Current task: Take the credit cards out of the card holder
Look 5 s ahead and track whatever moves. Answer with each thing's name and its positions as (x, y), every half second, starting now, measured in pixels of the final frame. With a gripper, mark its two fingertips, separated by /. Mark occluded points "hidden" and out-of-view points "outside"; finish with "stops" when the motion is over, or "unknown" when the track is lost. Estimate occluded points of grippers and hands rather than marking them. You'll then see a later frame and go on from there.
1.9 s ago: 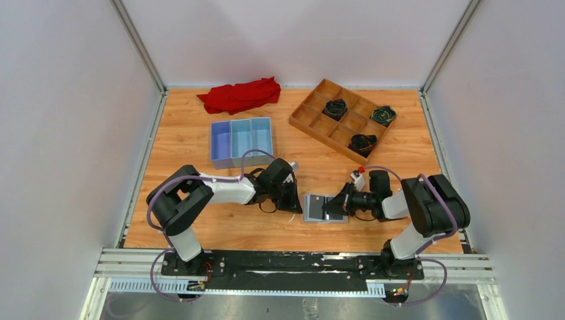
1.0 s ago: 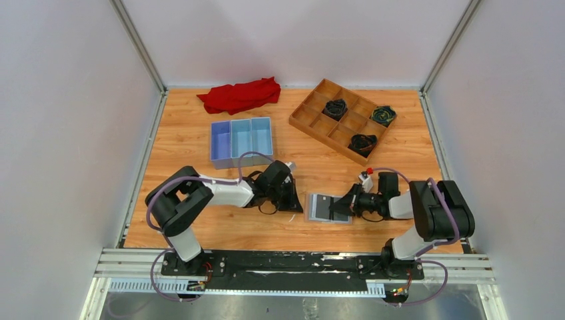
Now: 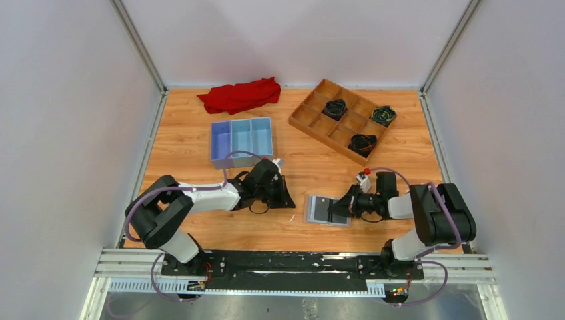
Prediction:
card holder: (328, 210) (313, 212) (311, 210) (313, 210) (318, 210) (320, 210) stops
robot's left gripper: (295, 206)/(295, 206) (296, 205)/(296, 205) (296, 207)/(297, 207) (299, 207)/(299, 207) (302, 206)/(302, 206) (303, 206)/(303, 206) stops
robot's right gripper: (328, 210)/(328, 210) (309, 209)/(309, 209) (309, 208)/(309, 208) (311, 208)/(311, 208) (319, 208)/(319, 208) (321, 208)/(322, 208) stops

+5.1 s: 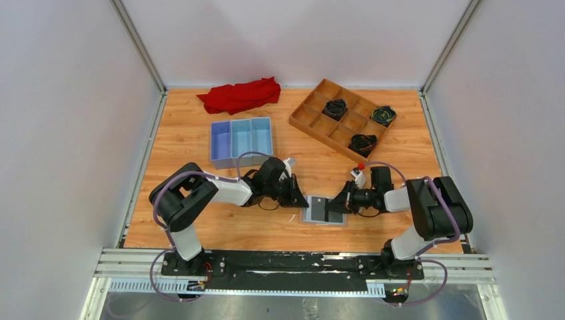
card holder: (324, 210) (327, 211) (327, 211) (328, 211) (328, 211) (327, 211) (316, 211) (306, 215) (302, 218) stops
robot's left gripper: (307, 206)/(307, 206) (302, 207)/(302, 207) (290, 200)/(290, 200) (274, 196)/(274, 196) (273, 200)/(273, 200) (274, 200)/(274, 200) (274, 200)/(274, 200) (278, 203)/(279, 203) (287, 209)/(287, 209) (296, 210)/(297, 210) (306, 208)/(306, 208)
robot's right gripper: (326, 207)/(326, 207) (327, 208)/(327, 208) (330, 190)/(343, 192) (316, 207)/(340, 205) (310, 207)/(332, 206) (308, 208)/(327, 207) (302, 209)/(316, 209) (290, 212)/(301, 212) (288, 214)/(298, 214) (289, 216)/(302, 216) (297, 210)/(314, 207)

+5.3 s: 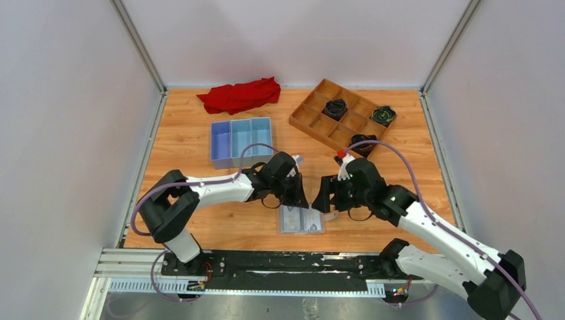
white credit card: (291, 219) (291, 219) (292, 219) (294, 219) (297, 218) (302, 218) (303, 219) (305, 219) (308, 218) (316, 218) (320, 217)
robot's left gripper: (308, 206)/(308, 206) (284, 207)/(284, 207) (281, 213)/(282, 213) (284, 213)/(284, 213) (286, 213)/(287, 213) (286, 213)/(286, 213) (282, 210)/(282, 210) (293, 213)/(294, 213) stops
robot's right gripper: (312, 206)/(328, 202) (306, 214)/(313, 214) (298, 216)/(302, 217) (299, 217)/(300, 218) (304, 216)/(304, 216) (309, 216)/(309, 216) (310, 218)/(310, 218) (311, 218)/(311, 218) (315, 216)/(315, 216) (324, 219)/(324, 219) (327, 217)/(327, 217)

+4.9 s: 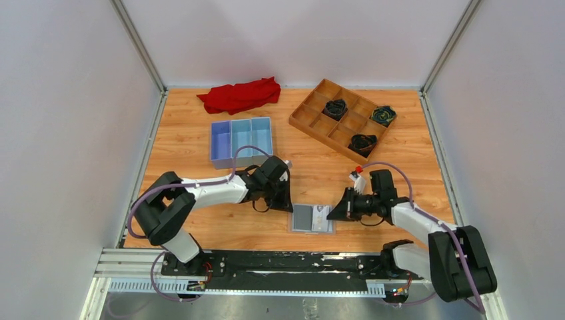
white credit card: (320, 218) (320, 210) (318, 200) (315, 190) (311, 191) (309, 193) (309, 194) (295, 179) (246, 149) (219, 149) (220, 142)
robot's left gripper: (292, 210)/(293, 210) (292, 200)/(296, 200) (292, 197)/(305, 196) (295, 193)/(308, 194) (302, 196)/(312, 197) (306, 194)/(312, 195) (309, 194)/(309, 194) (295, 180)/(295, 180) (247, 150)/(247, 150) (220, 150)/(220, 150) (222, 138)/(222, 138)
robot's right gripper: (327, 217)/(327, 217) (328, 212)/(328, 212) (325, 200)/(325, 200) (322, 191)/(322, 191) (318, 191)/(318, 191) (316, 195)/(316, 195) (316, 195)/(316, 195) (313, 191)/(319, 192) (315, 194)/(323, 195) stops

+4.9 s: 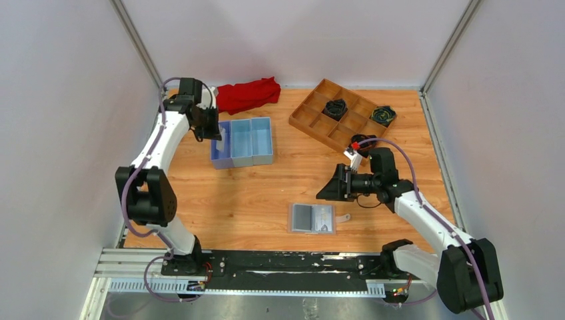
black credit card: (302, 217) (302, 217) (302, 217) (302, 217) (302, 217) (302, 217) (302, 217) (302, 217) (302, 217) (305, 218) (314, 220)
robot's left gripper: (222, 138)/(222, 138) (226, 139)/(226, 139) (226, 145)/(229, 145) (220, 132)/(226, 131) (225, 133)/(233, 132) (279, 195)/(287, 195) (294, 204)/(303, 204) (292, 210)/(304, 209) (292, 216)/(304, 216) (297, 218)/(309, 219) (307, 218)/(319, 219)
robot's right gripper: (316, 197)/(325, 198) (316, 197)/(325, 199) (316, 197)/(325, 199) (316, 197)/(325, 198) (320, 198)/(331, 201) (319, 209)/(331, 212) (312, 214)/(316, 215) (315, 211)/(320, 213) (326, 215)/(332, 217) stops

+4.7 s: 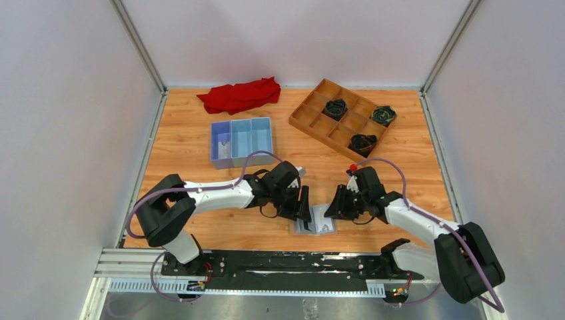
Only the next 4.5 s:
black credit card: (308, 219) (319, 220) (321, 220) (321, 219) (319, 220) (317, 220) (314, 221) (311, 221) (305, 218) (296, 211)
robot's left gripper: (299, 219)/(312, 220) (323, 216)/(334, 218) (320, 214)/(332, 216) (309, 216)/(321, 216) (304, 221)/(312, 220) (305, 221)/(311, 220) (305, 222)/(309, 220) (308, 220)/(308, 220) (302, 216)/(302, 216) (287, 184)/(287, 184)
robot's right gripper: (324, 215)/(330, 216) (330, 212)/(336, 214) (334, 211)/(341, 212) (322, 212)/(328, 213) (319, 213)/(325, 214) (317, 213)/(322, 214) stops

